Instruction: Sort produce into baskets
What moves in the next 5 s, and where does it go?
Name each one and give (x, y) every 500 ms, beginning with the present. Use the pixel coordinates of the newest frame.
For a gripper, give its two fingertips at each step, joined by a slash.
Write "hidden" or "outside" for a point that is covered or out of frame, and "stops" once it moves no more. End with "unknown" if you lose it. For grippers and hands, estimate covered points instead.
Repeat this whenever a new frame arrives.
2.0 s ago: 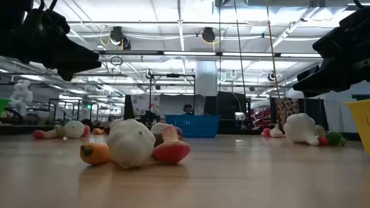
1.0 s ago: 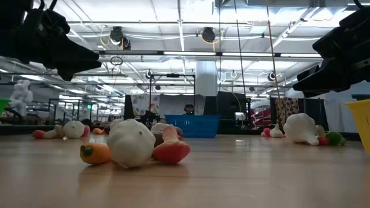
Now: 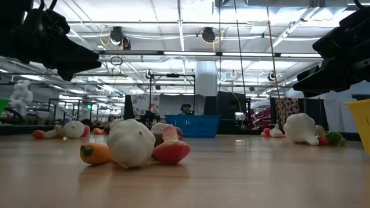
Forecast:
small cream toy garlic: (319, 132) (319, 132) (319, 132) (319, 132) (319, 132) (319, 132) (319, 132) (319, 132) (319, 132) (320, 133) (322, 125)
robot's left gripper: (101, 65)/(98, 58) (101, 65)/(98, 58) (101, 65)/(98, 58) (104, 38)/(101, 27) (105, 28)/(104, 20) (140, 46)/(141, 42) (155, 60)/(158, 58) (158, 60)/(160, 58) (156, 62)/(157, 59) stops
robot's right gripper: (293, 89)/(293, 89) (293, 89)/(293, 89) (289, 76)/(289, 76) (279, 58)/(278, 58) (279, 67)/(276, 71) (322, 76)/(319, 79) (329, 102)/(322, 102) (324, 119)/(313, 117) (326, 130)/(316, 127) (323, 132)/(318, 130) (325, 125)/(325, 125)

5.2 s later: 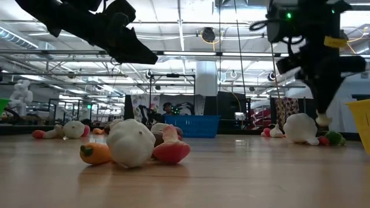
small cream toy garlic: (323, 119) (245, 78) (200, 96) (198, 102) hidden hidden hidden hidden hidden hidden hidden
reddish-brown toy vegetable: (177, 132) (177, 132) (177, 132) (177, 132) (177, 132) (177, 132) (177, 132) (178, 132) (177, 126) (181, 107) (190, 93)
long pink-red toy vegetable: (175, 140) (175, 140) (175, 140) (175, 140) (175, 140) (175, 140) (175, 140) (175, 140) (180, 141) (186, 143) (186, 143)
robot's left gripper: (156, 62)/(157, 60) (156, 63)/(157, 61) (147, 78)/(148, 77) (144, 82)/(146, 81) stops
robot's right gripper: (321, 110)/(321, 110) (234, 77)/(234, 77) (198, 94)/(198, 94) (197, 98)/(198, 97) (188, 88)/(189, 88) (188, 80)/(179, 80) (175, 111)/(169, 109) (173, 133)/(167, 130) (172, 133)/(171, 132) (178, 92)/(177, 92) (190, 94)/(190, 94)

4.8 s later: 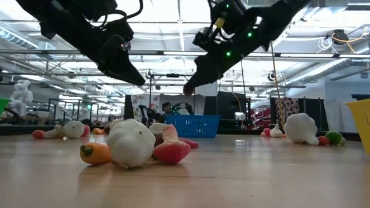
red-capped toy mushroom: hidden hidden hidden hidden hidden hidden hidden hidden hidden (271, 121) (232, 99)
robot's right gripper: (186, 90)/(187, 89) (190, 94)/(191, 94) (193, 99)/(196, 98) (216, 85)/(221, 86) (274, 101)/(282, 100) (288, 121)/(297, 120) (288, 130)/(297, 130) (289, 136)/(299, 135) (289, 135)/(293, 135) (272, 124)/(274, 125) (223, 94)/(224, 95)

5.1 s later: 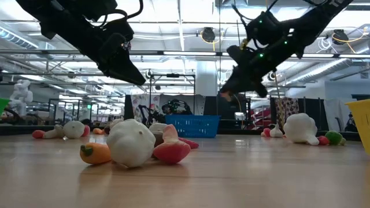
red-capped toy mushroom: (225, 95) (203, 92) (190, 104) hidden hidden hidden hidden hidden hidden hidden hidden
small pink toy radish: (85, 131) (85, 131) (85, 131) (85, 131) (85, 131) (85, 131) (85, 131) (85, 131) (85, 132) (102, 109) (170, 103)
robot's left gripper: (143, 84)/(145, 82) (141, 86)/(142, 85) (112, 97)/(115, 100) (106, 92)/(109, 95) (92, 80)/(97, 82) (92, 78)/(97, 80) (90, 76)/(96, 79) (90, 74)/(96, 77) stops
robot's right gripper: (219, 95)/(221, 96) (198, 90)/(199, 91) (185, 103)/(188, 104) (179, 95)/(186, 97) (144, 63)/(151, 69) (95, 100)/(107, 102) (75, 119)/(87, 121) (75, 128)/(87, 129) (82, 130)/(90, 130) (106, 106)/(107, 106) (176, 96)/(176, 96)

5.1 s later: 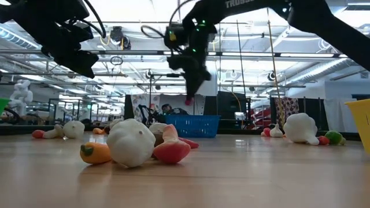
dark-capped toy mushroom: (108, 129) (108, 129) (108, 129) (108, 129) (108, 129) (108, 129) (107, 129) (104, 129) (100, 129) stops
robot's left gripper: (88, 74)/(94, 77) (88, 74)/(94, 77) (88, 74)/(94, 77) (88, 74)/(94, 77) (87, 70)/(93, 74) (93, 86)/(99, 88) (98, 108)/(105, 108) (107, 126)/(114, 126) (110, 127)/(117, 126) (107, 124)/(114, 124) (102, 128)/(109, 128)
robot's right gripper: (191, 100)/(191, 100) (189, 100)/(190, 101) (186, 100)/(189, 101) (132, 74)/(138, 76) (117, 88)/(123, 92) (133, 89)/(139, 92) (148, 82)/(153, 85) (150, 84)/(155, 86) (151, 84)/(156, 87) stops

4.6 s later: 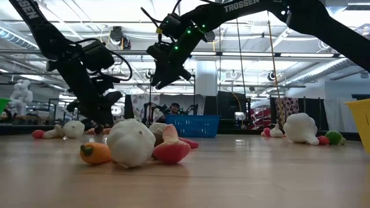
dark-capped toy mushroom: (99, 129) (99, 129) (99, 129) (97, 129) (98, 127) (107, 100) (112, 78) (115, 67) (115, 64) stops
robot's left gripper: (105, 125)/(112, 125) (102, 127)/(109, 127) (98, 130)/(104, 130) (95, 132)/(101, 132) (97, 130)/(100, 130) (109, 102)/(110, 100) (112, 78)/(109, 75) (114, 70)/(111, 66) (115, 66)/(112, 63) (115, 66)/(112, 63) (117, 64)/(113, 60)
robot's right gripper: (152, 86)/(158, 88) (152, 86)/(157, 88) (152, 85)/(157, 88) (152, 85)/(157, 88) (147, 84)/(152, 87) (134, 74)/(133, 75) (115, 61)/(114, 58) (112, 58)/(111, 55) (115, 62)/(115, 59) (118, 63)/(118, 61) (119, 62)/(119, 62)

